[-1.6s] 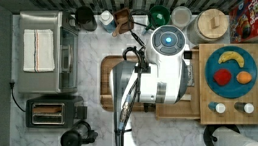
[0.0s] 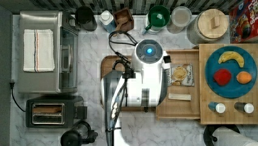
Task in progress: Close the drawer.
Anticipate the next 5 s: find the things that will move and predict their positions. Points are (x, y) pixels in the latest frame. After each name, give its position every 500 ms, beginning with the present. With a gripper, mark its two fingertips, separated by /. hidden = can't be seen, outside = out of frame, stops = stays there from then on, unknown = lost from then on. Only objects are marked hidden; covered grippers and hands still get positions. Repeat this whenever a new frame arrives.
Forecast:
wooden drawer with black handle: (177, 84) (177, 84) (177, 84) (177, 84) (181, 84) (185, 84) (197, 84) (210, 84) (219, 84) stops
gripper: (149, 79)/(136, 72) (133, 84)/(129, 83) (134, 81)/(130, 81) (137, 84)/(134, 84) (144, 84)/(141, 85) (152, 84)/(149, 84) (164, 80)/(161, 81) (180, 78)/(177, 78) (191, 78)/(187, 78) (191, 77)/(188, 77) (190, 75)/(187, 76)

